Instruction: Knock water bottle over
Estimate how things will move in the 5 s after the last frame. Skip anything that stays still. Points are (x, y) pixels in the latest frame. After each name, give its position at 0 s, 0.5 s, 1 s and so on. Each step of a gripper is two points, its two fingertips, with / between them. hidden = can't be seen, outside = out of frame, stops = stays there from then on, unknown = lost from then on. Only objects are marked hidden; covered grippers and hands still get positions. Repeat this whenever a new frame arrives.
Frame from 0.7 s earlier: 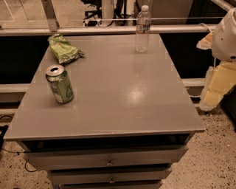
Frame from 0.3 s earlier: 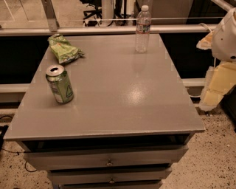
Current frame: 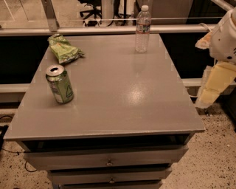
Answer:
clear plastic water bottle: (143, 30) (143, 30) (143, 30) (143, 30) (143, 30) (143, 30) (143, 29) (143, 27) (144, 25) (140, 26) (140, 39)
robot gripper with yellow fingers: (201, 106)/(197, 45) (183, 87)/(189, 38) (170, 69)/(184, 29) (161, 53)/(180, 20) (152, 41)/(172, 16) (142, 38)/(160, 17) (138, 36)/(154, 18) (137, 32)/(149, 19) (137, 29)/(145, 21) (135, 32)/(140, 21) (138, 46)/(138, 31)

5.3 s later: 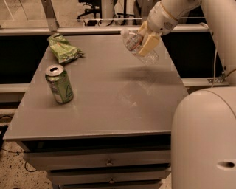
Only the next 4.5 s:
clear plastic water bottle: (140, 48) (142, 61) (145, 76) (143, 84) (147, 90) (155, 95) (160, 97) (154, 93) (150, 89) (155, 93)
robot gripper with yellow fingers: (140, 55)/(137, 38) (145, 69)/(135, 52) (148, 84)/(135, 69) (150, 93)/(131, 76) (156, 97)/(129, 76) (164, 100)/(126, 71) (169, 100)/(128, 69) (171, 99)/(133, 66) (176, 97)/(141, 61) (183, 90)/(154, 51)

